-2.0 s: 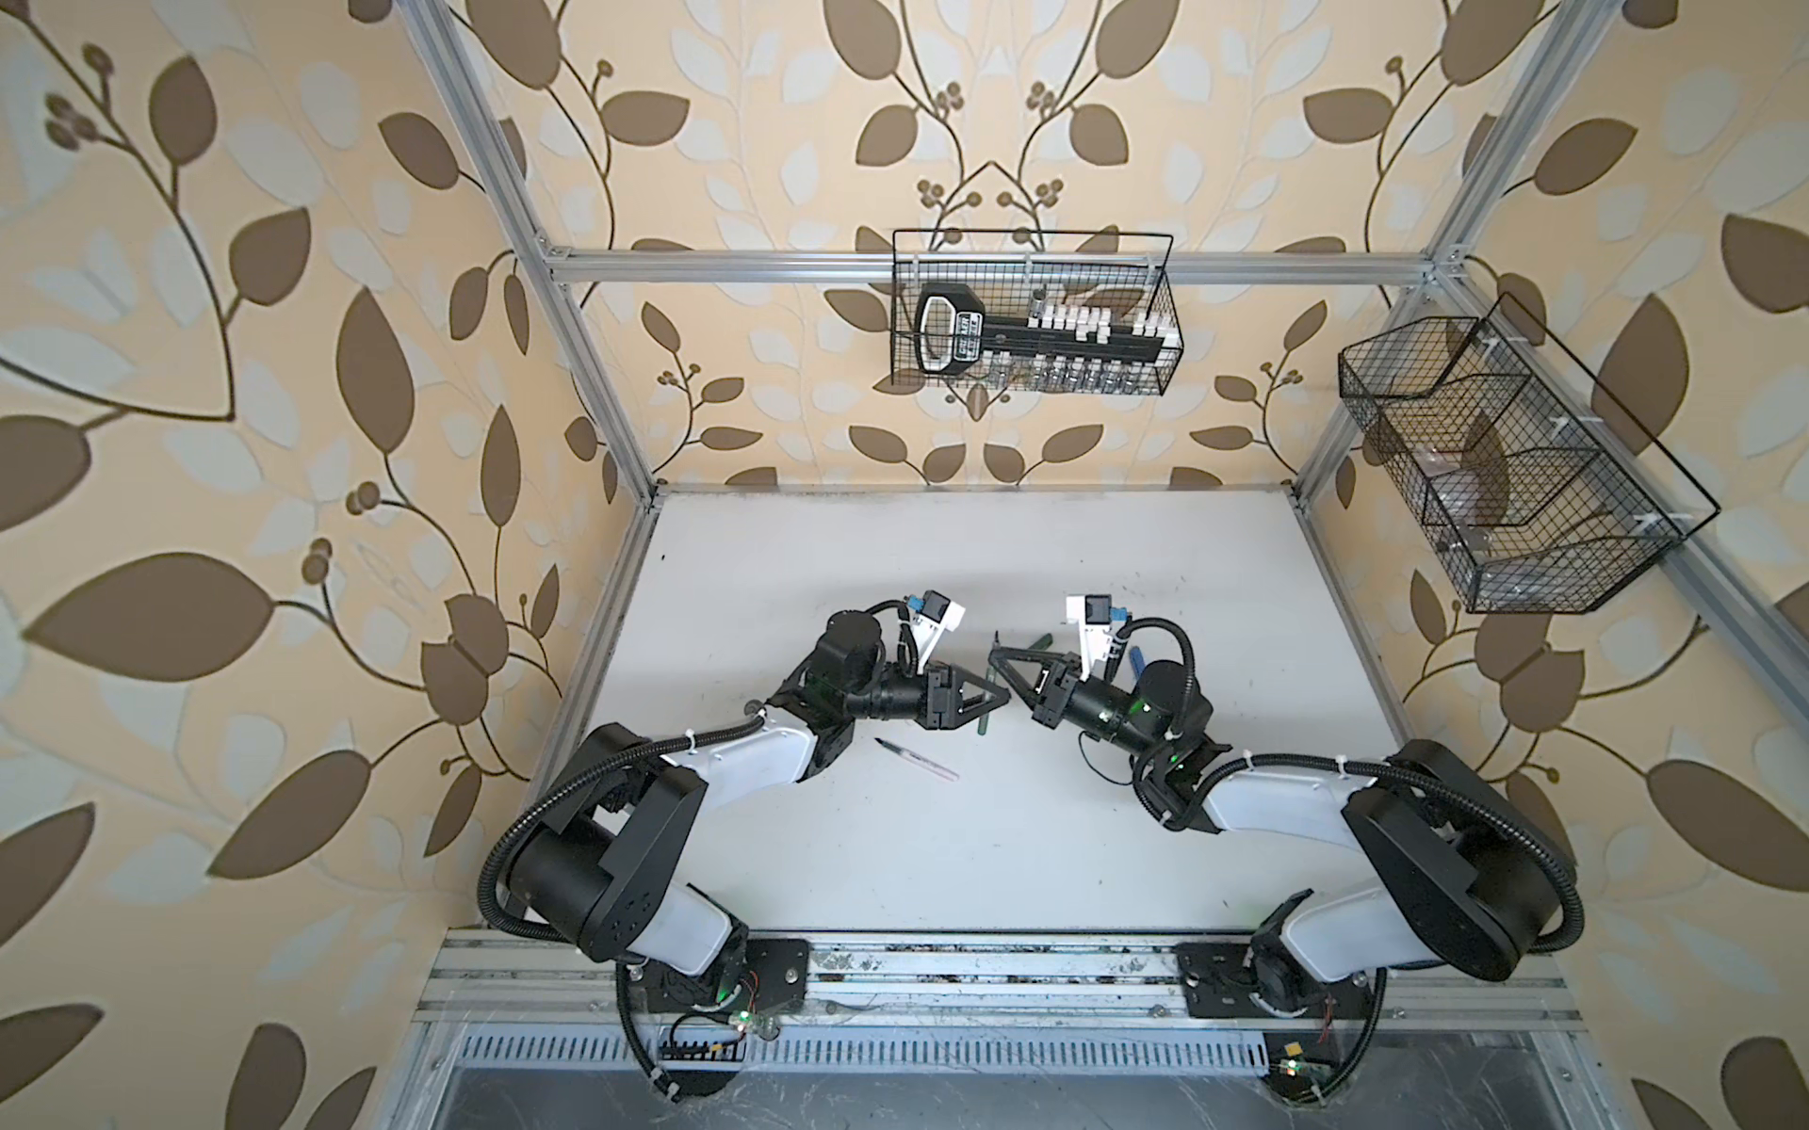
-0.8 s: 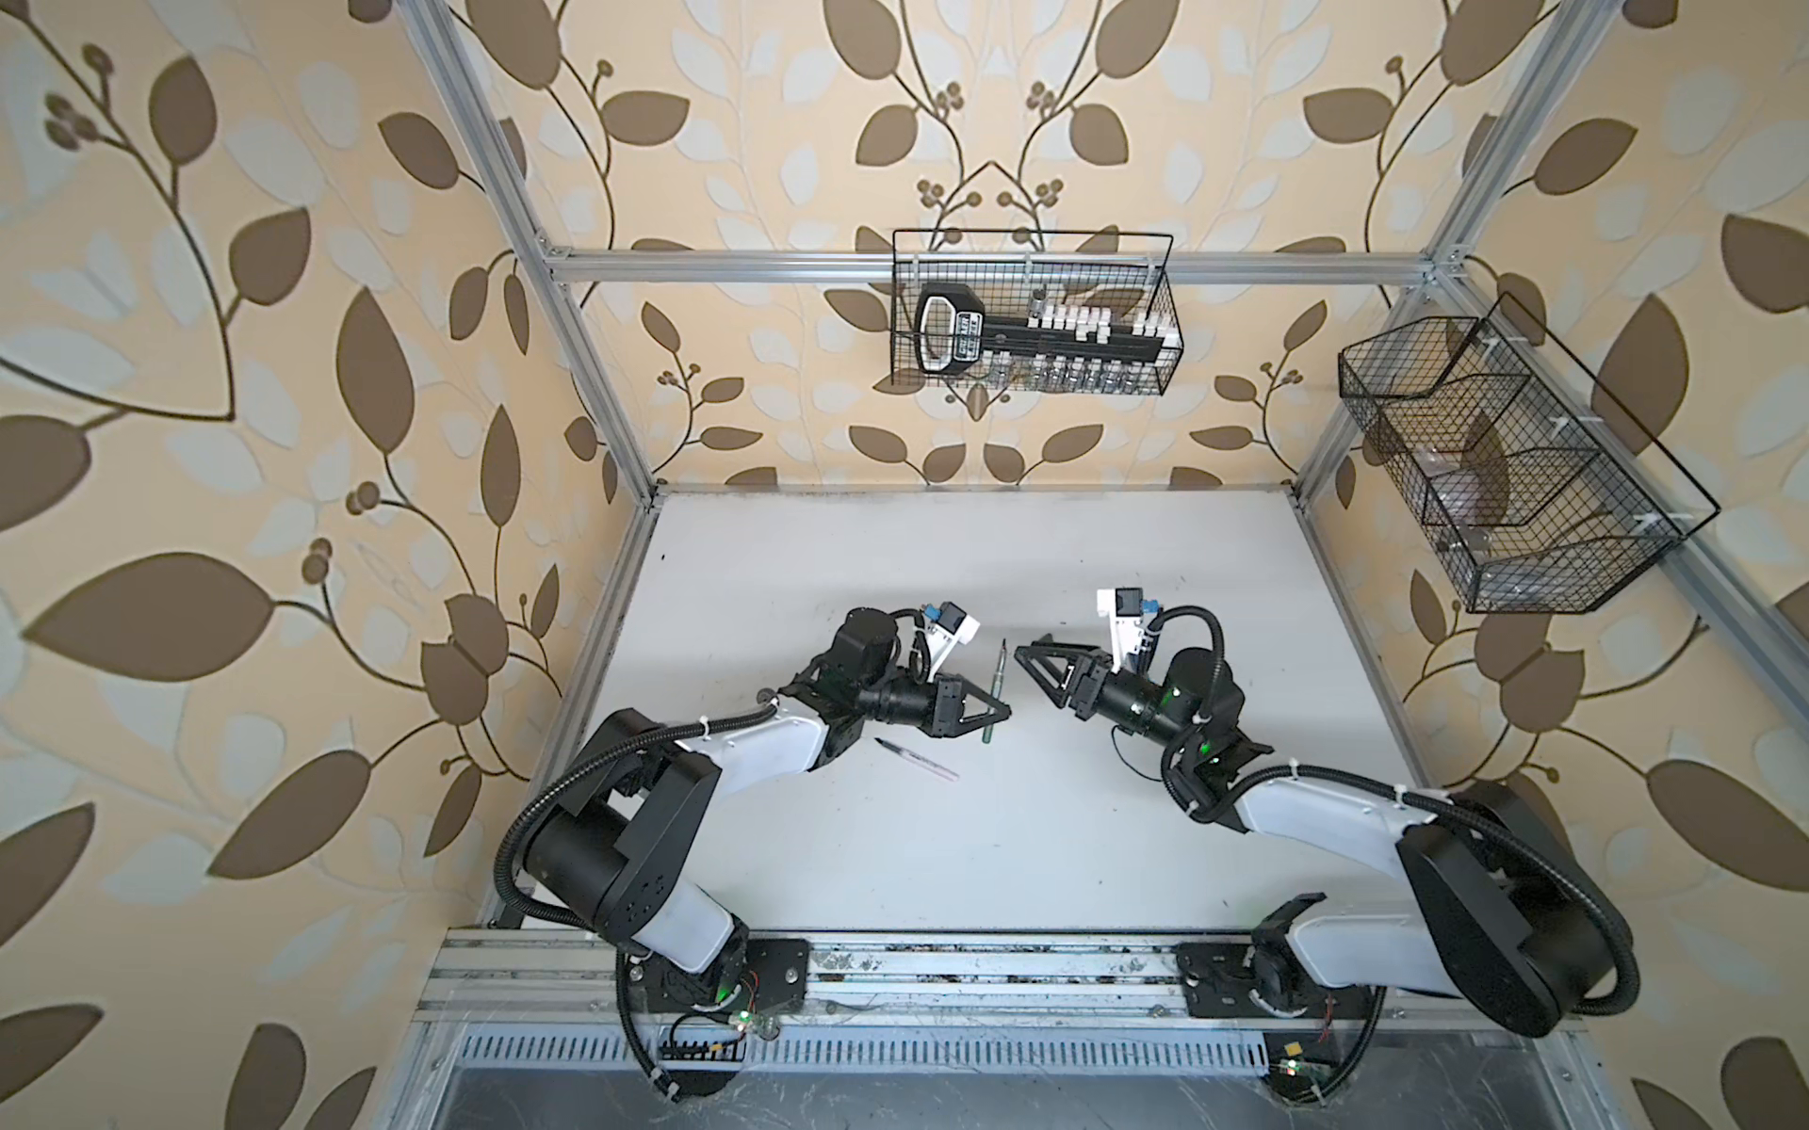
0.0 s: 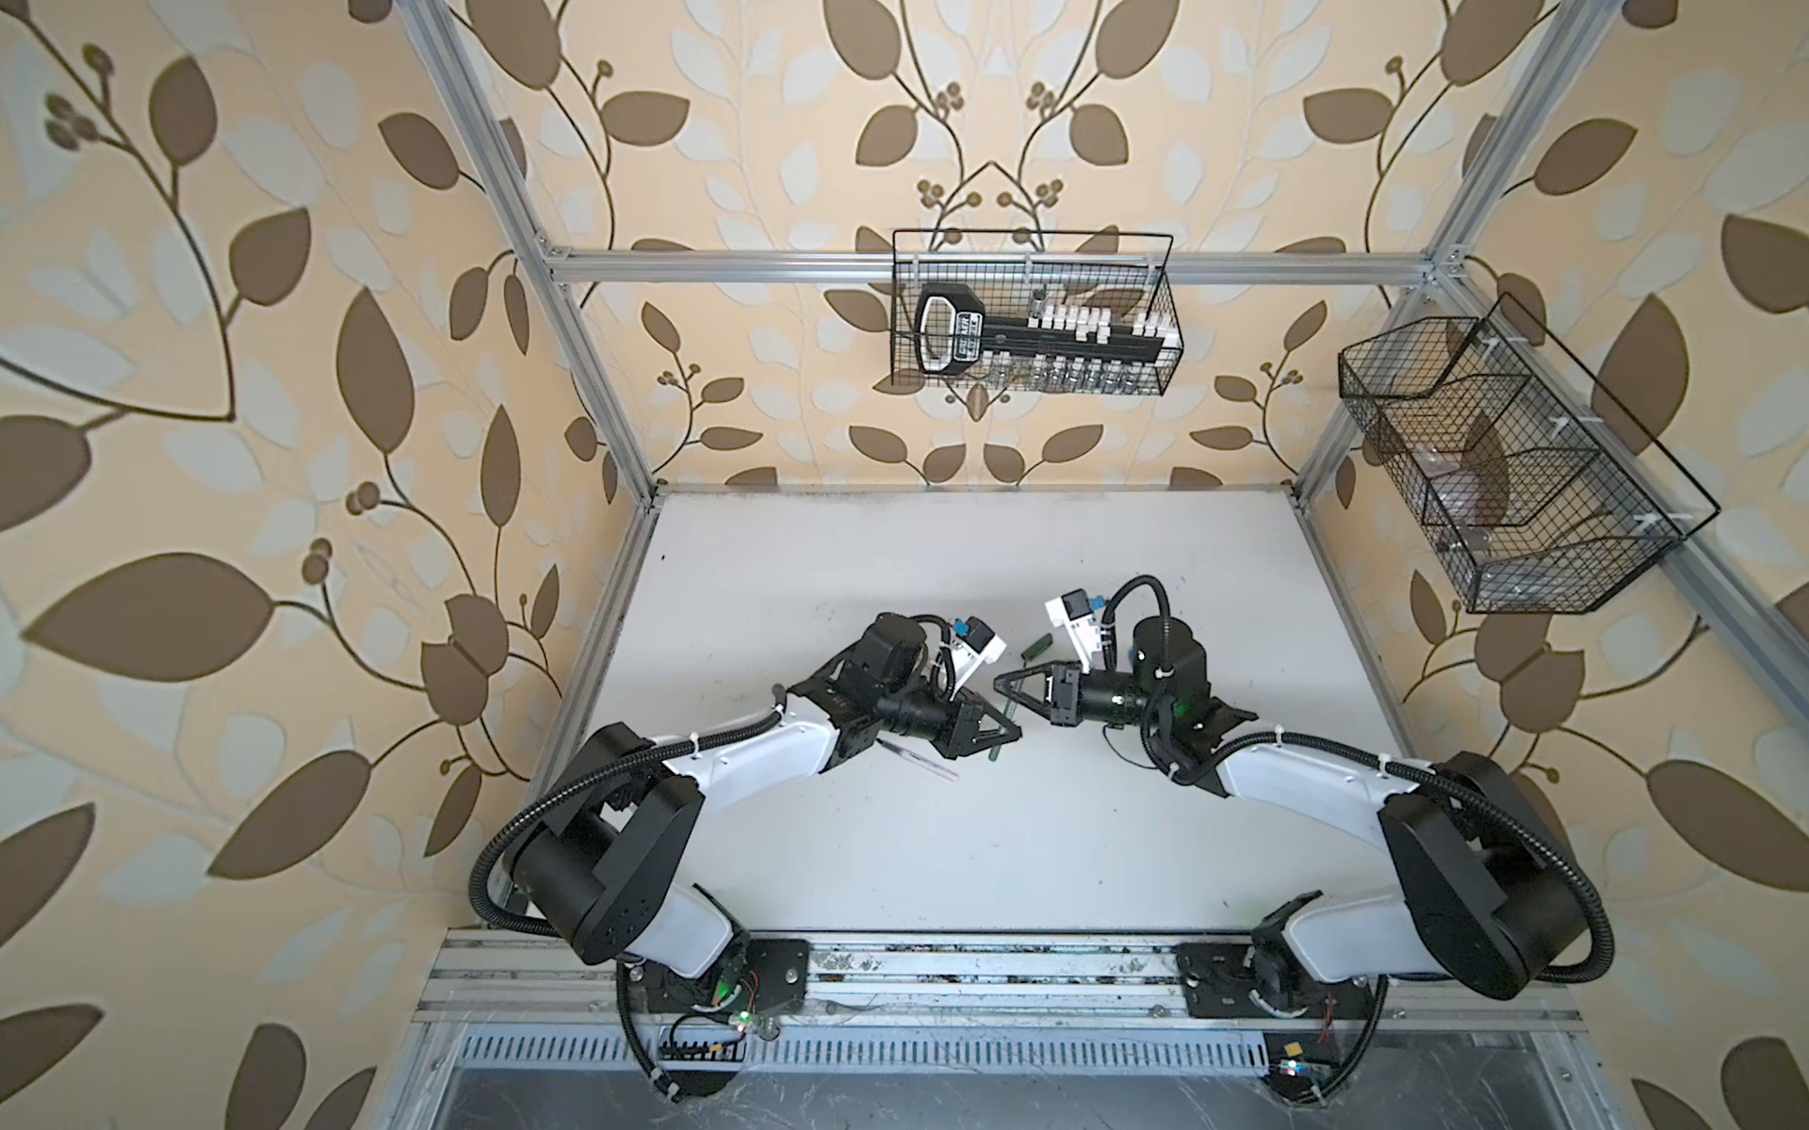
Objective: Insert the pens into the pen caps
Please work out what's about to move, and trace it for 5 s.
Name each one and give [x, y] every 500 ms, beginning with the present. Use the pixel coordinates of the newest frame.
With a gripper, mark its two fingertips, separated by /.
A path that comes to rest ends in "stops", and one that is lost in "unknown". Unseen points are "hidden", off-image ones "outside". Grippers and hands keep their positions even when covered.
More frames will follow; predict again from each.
green pen: [992, 715] [1001, 706] [1001, 706] [982, 684] [967, 676] [961, 675] [961, 681] stops
robot's left gripper: [1015, 731]/[1018, 734] [1024, 719]/[1038, 728] [1029, 723]/[1032, 725] [996, 706]/[1001, 709] [973, 691]/[978, 694] [967, 694]/[972, 697] [966, 699]/[971, 703] stops
robot's right gripper: [998, 682]/[999, 682] [1009, 675]/[1011, 674] [1014, 670]/[1016, 670] [1069, 613]/[1098, 618] [1033, 664]/[1069, 670] [1012, 636]/[1045, 642] [998, 639]/[1029, 638] [1004, 650]/[1028, 641] [1015, 648]/[1029, 643] [1021, 648]/[1028, 645] [1045, 641]/[1050, 641]

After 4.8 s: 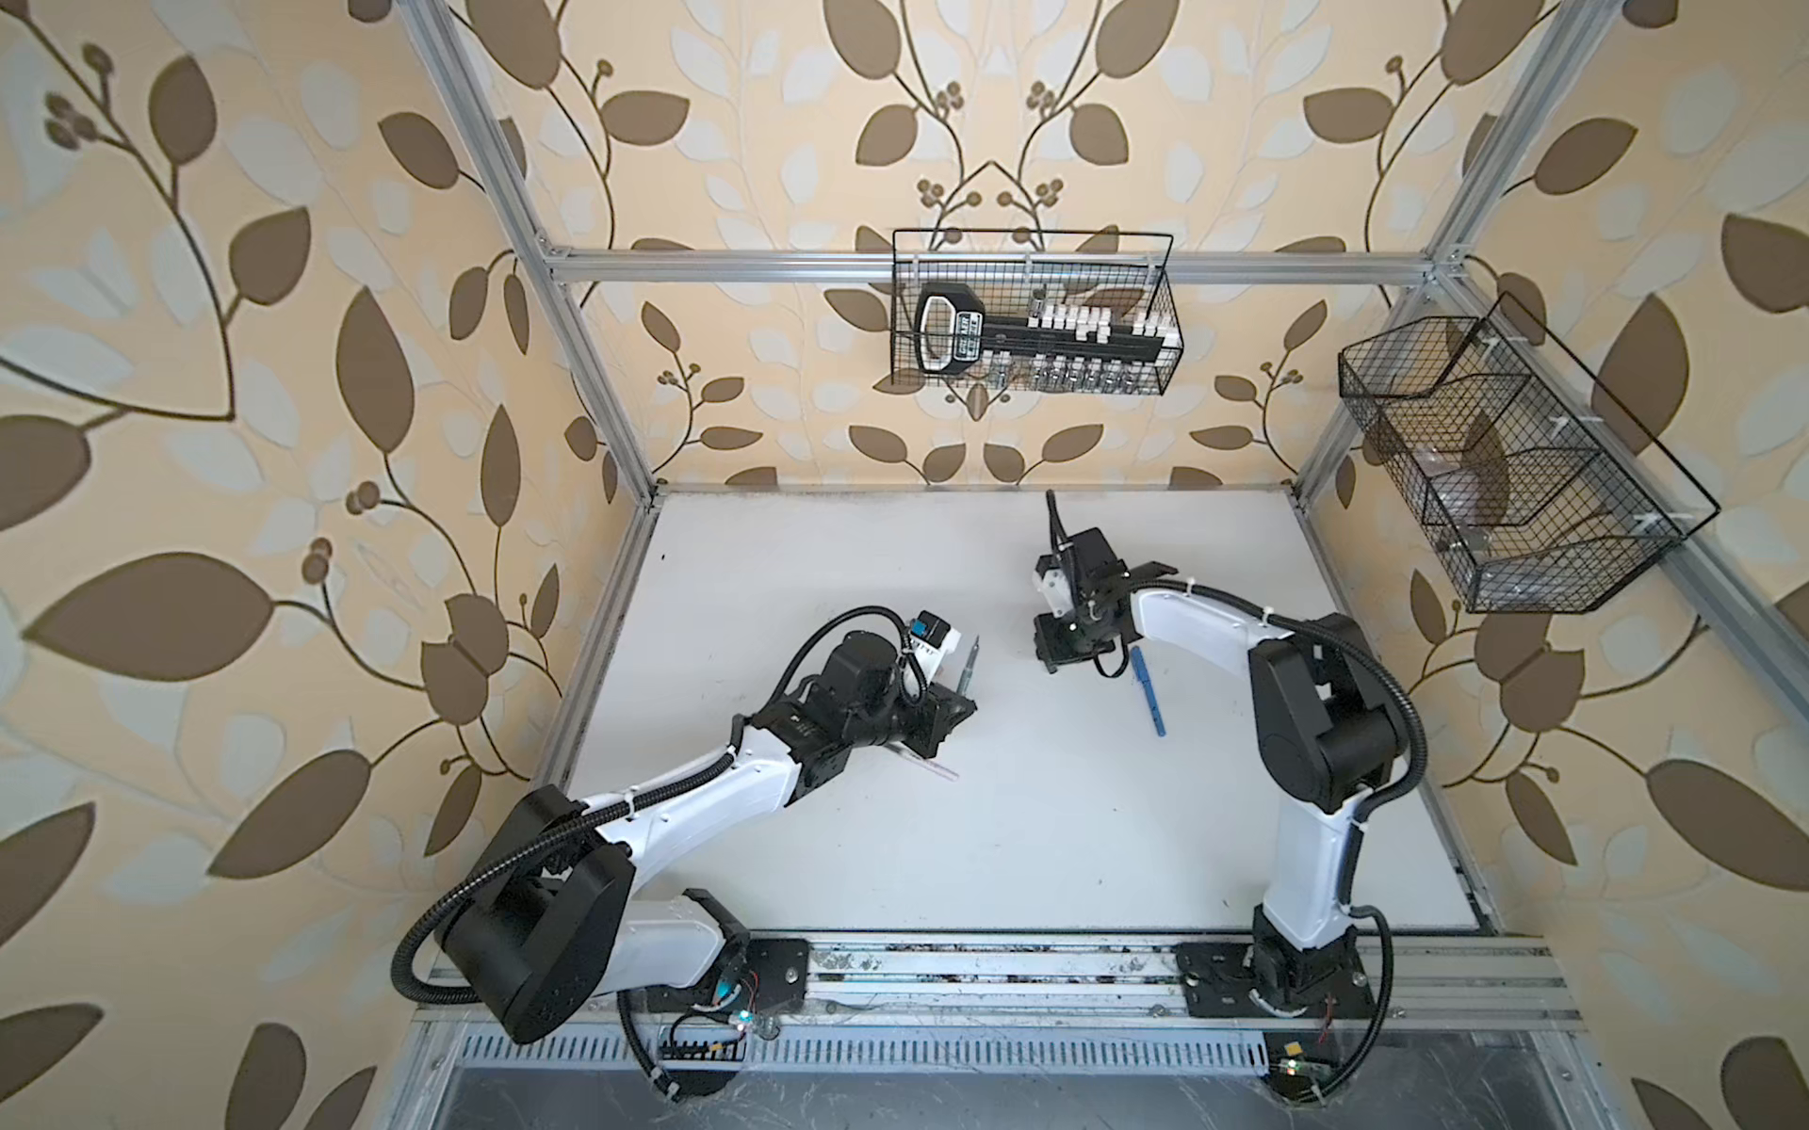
green pen: [961, 686] [975, 696] [990, 703] [1001, 702] stops
green pen cap: [1049, 655] [1044, 641] [1038, 621] [1038, 599] [1033, 603] [1027, 615] [1023, 627] [1035, 619] stops
robot's left gripper: [966, 705]/[971, 708] [969, 719]/[974, 722] [996, 729]/[1002, 733] [1006, 715]/[1011, 720] stops
robot's right gripper: [1040, 653]/[1047, 652] [1043, 636]/[1048, 637] [1035, 625]/[1038, 626] [1038, 596]/[1041, 595] [1034, 596]/[1038, 595] [1027, 609]/[1030, 608] [1023, 625]/[1026, 623] [1036, 618]/[1038, 616] stops

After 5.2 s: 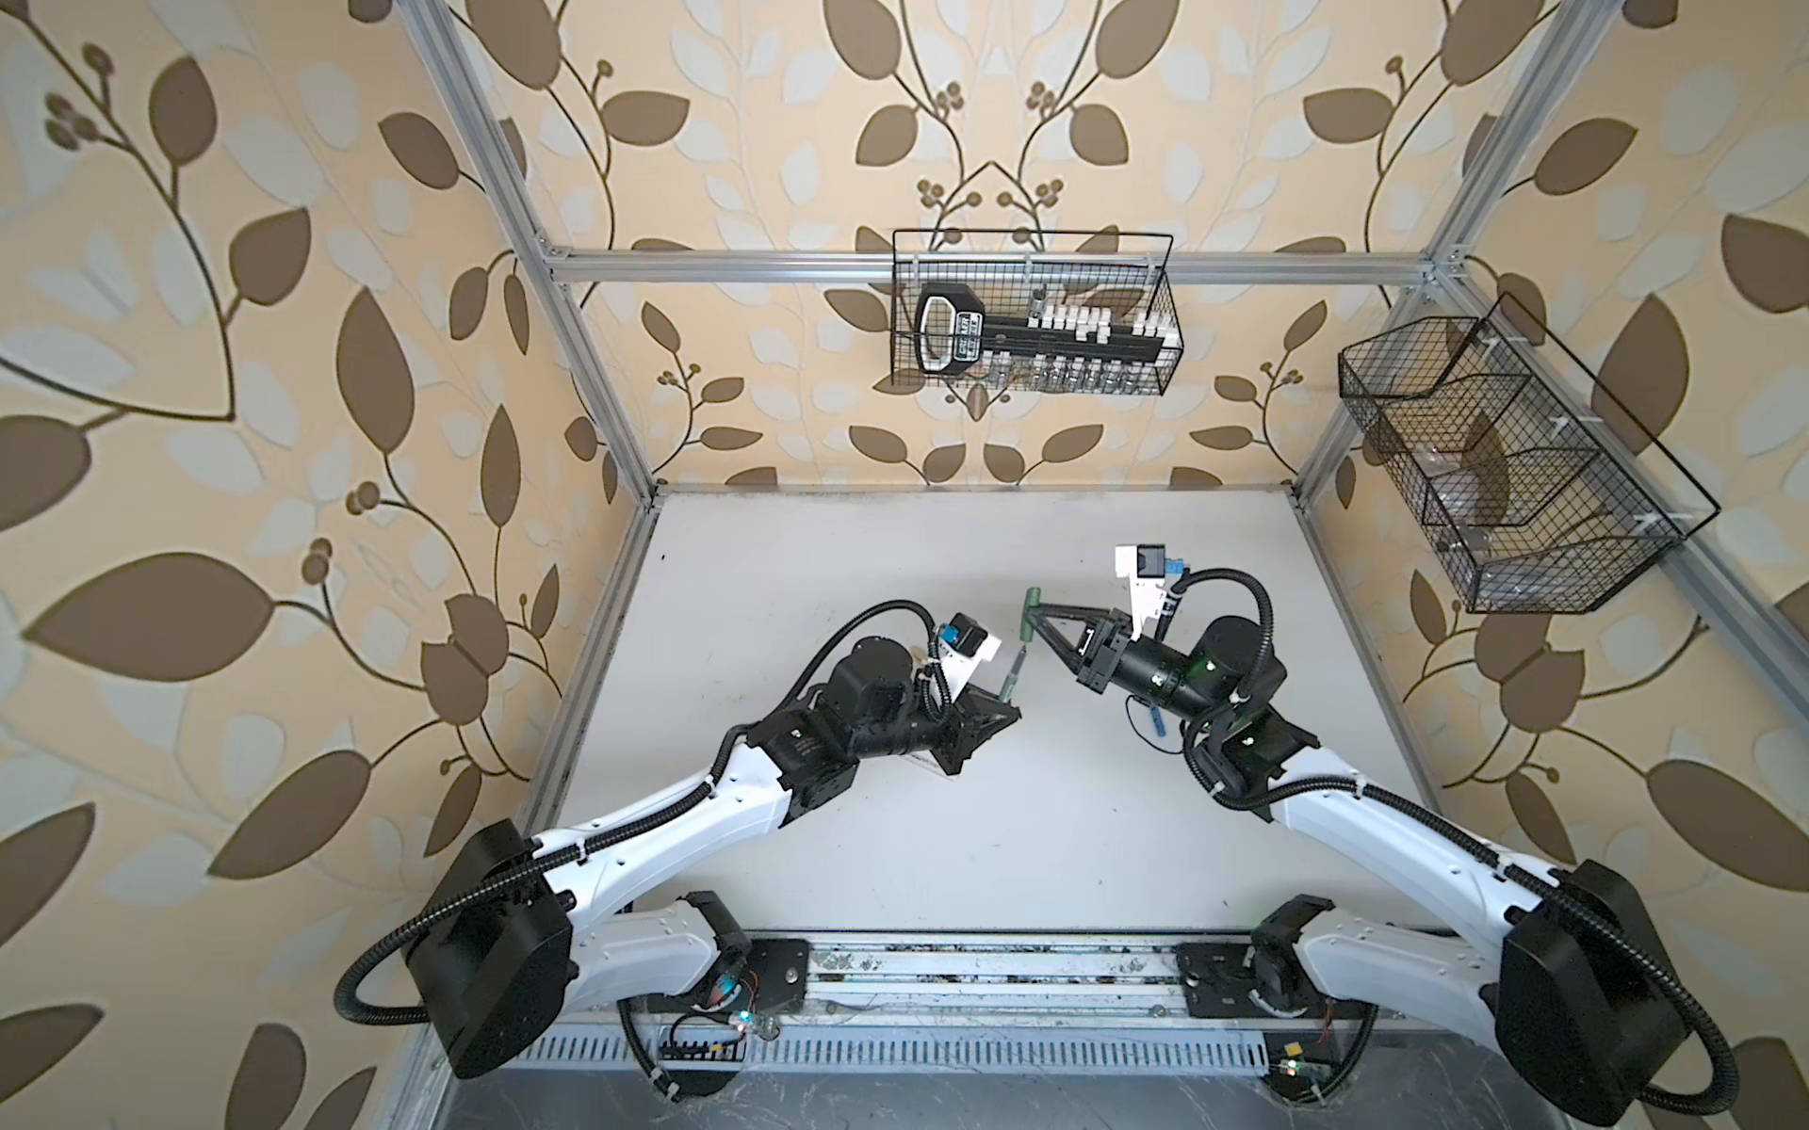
green pen cap: [1029, 613] [1026, 616] [1064, 616] [1078, 693] [1077, 721] [1074, 726] [1074, 726] [1074, 726] [1088, 717] [1094, 672] [1094, 624]
robot's right gripper: [1029, 611]/[1031, 610] [1027, 613]/[1029, 611] [1060, 606]/[1065, 607] [1076, 697]/[1084, 698] [1074, 719]/[1088, 721] [1067, 699]/[1093, 697] [1062, 722]/[1089, 714] [1065, 717]/[1079, 713] [1083, 709]/[1093, 708] [1091, 656]/[1099, 657] [1097, 606]/[1102, 608]

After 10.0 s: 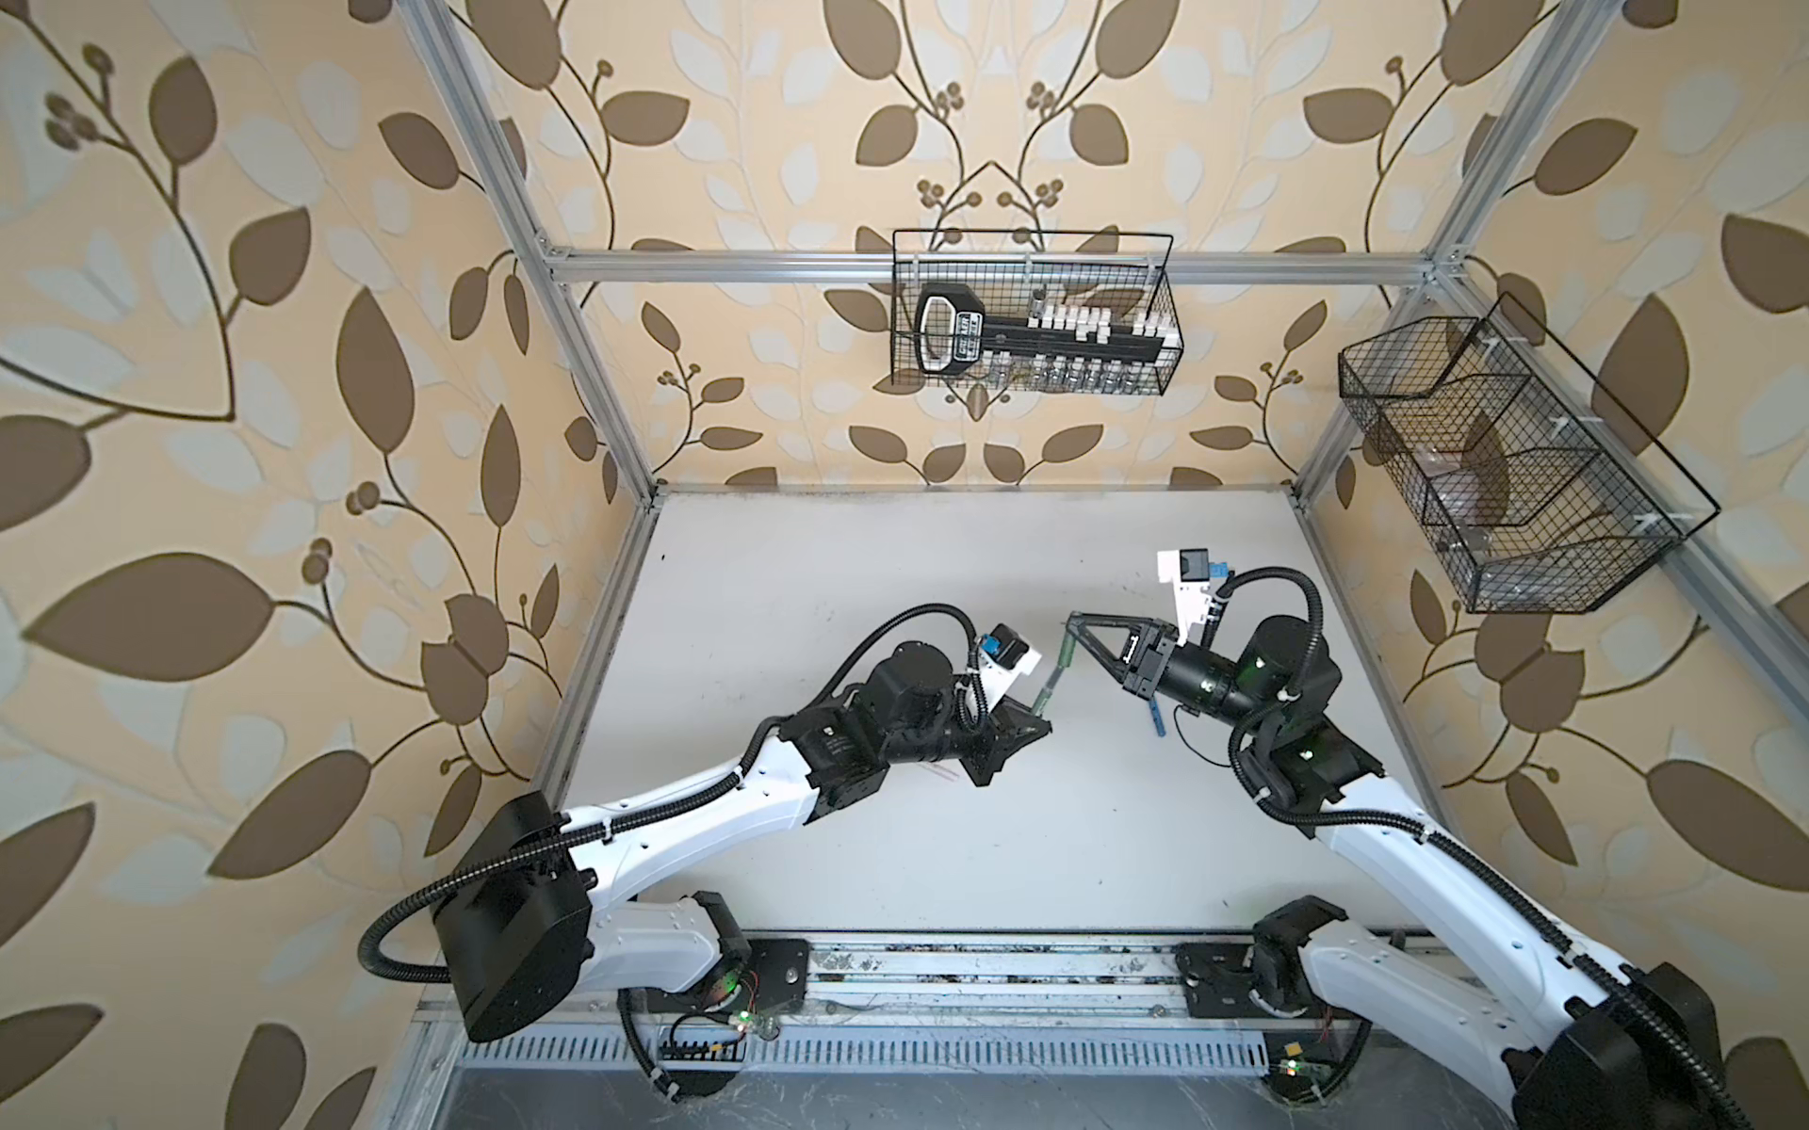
green pen: [1040, 703] [1051, 693] [1059, 686] [1063, 684] [1064, 684] [1065, 684] [1064, 661] [1061, 640] [1065, 634] [1068, 643] [1066, 656]
green pen cap: [1068, 641] [1076, 639] [1081, 642] [1083, 644] [1084, 644] [1085, 644] [1082, 625] [1078, 606] [1080, 597] [1083, 604] [1083, 616]
robot's left gripper: [1042, 721]/[1047, 727] [1053, 715]/[1057, 721] [1066, 707]/[1071, 714] [1068, 697]/[1073, 703] [1069, 700]/[1074, 706] [1069, 700]/[1074, 706] [1067, 675]/[1072, 681] [1061, 633]/[1066, 639] [1077, 649]/[1081, 655] [1074, 679]/[1078, 684] [1073, 675]/[1077, 681]
robot's right gripper: [1069, 622]/[1072, 621] [1079, 617]/[1081, 615] [1087, 618]/[1090, 614] [1083, 643]/[1095, 631] [1081, 621]/[1090, 611] [1080, 619]/[1082, 617] [1077, 608]/[1079, 607] [1073, 581]/[1076, 579] [1084, 586]/[1089, 582] [1099, 617]/[1112, 604] [1077, 627]/[1086, 618]

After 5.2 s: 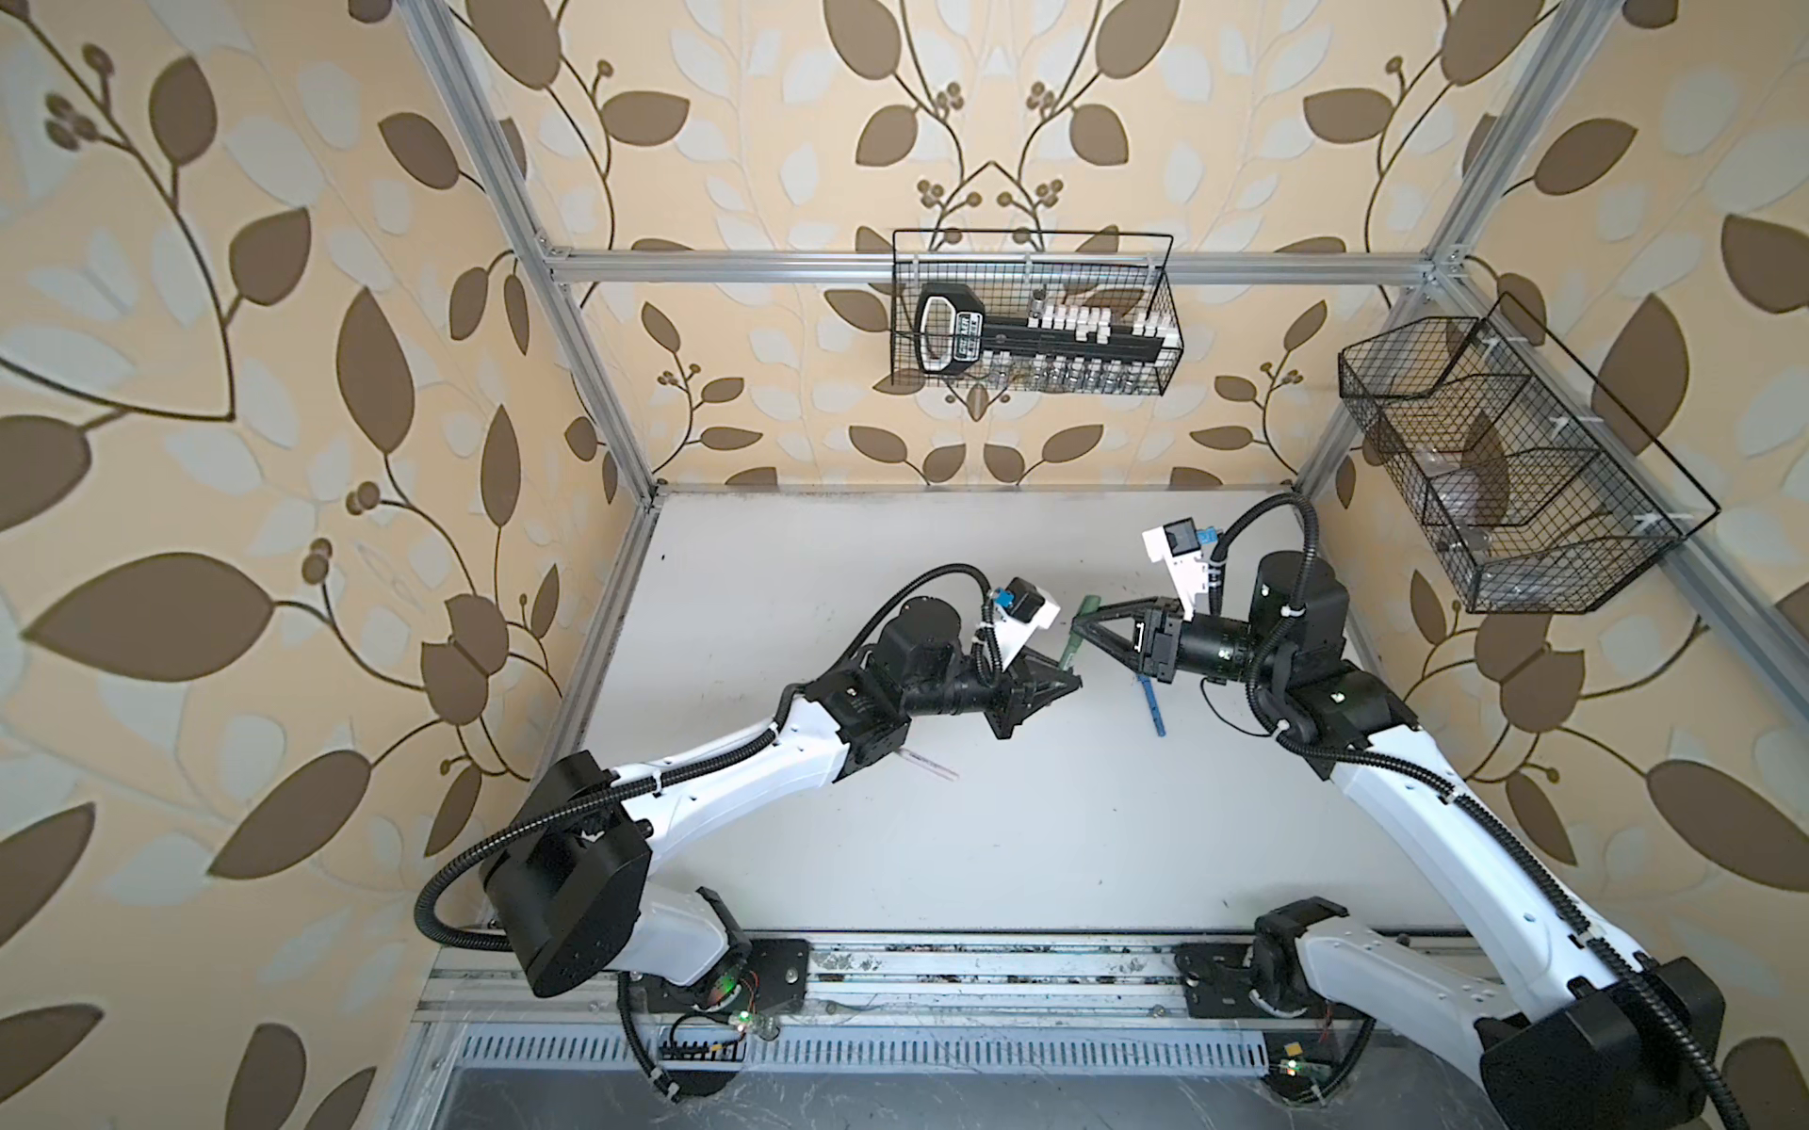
green pen: [1066, 661] [1066, 656] [1082, 651] [1116, 657] [1124, 699] stops
green pen cap: [1083, 621] [1080, 615] [1096, 610] [1127, 616] [1120, 665] [1110, 671] hidden hidden [1108, 672] stops
robot's left gripper: [1073, 676]/[1077, 682] [1073, 667]/[1078, 672] [1077, 634]/[1087, 646] [983, 678]/[1021, 704] [855, 674]/[929, 690] [818, 644]/[893, 651] [754, 633]/[828, 619] [722, 657]/[795, 633] [704, 662]/[777, 632] stops
robot's right gripper: [1075, 622]/[1081, 618] [1069, 615]/[1071, 614] [1079, 620]/[1081, 619] [1118, 628]/[1123, 629] [1114, 659]/[1120, 659] [1099, 662]/[1124, 657] [1009, 652]/[1033, 635] [894, 749]/[914, 721] [885, 766]/[903, 742] [892, 769]/[908, 747] [895, 754]/[900, 746]

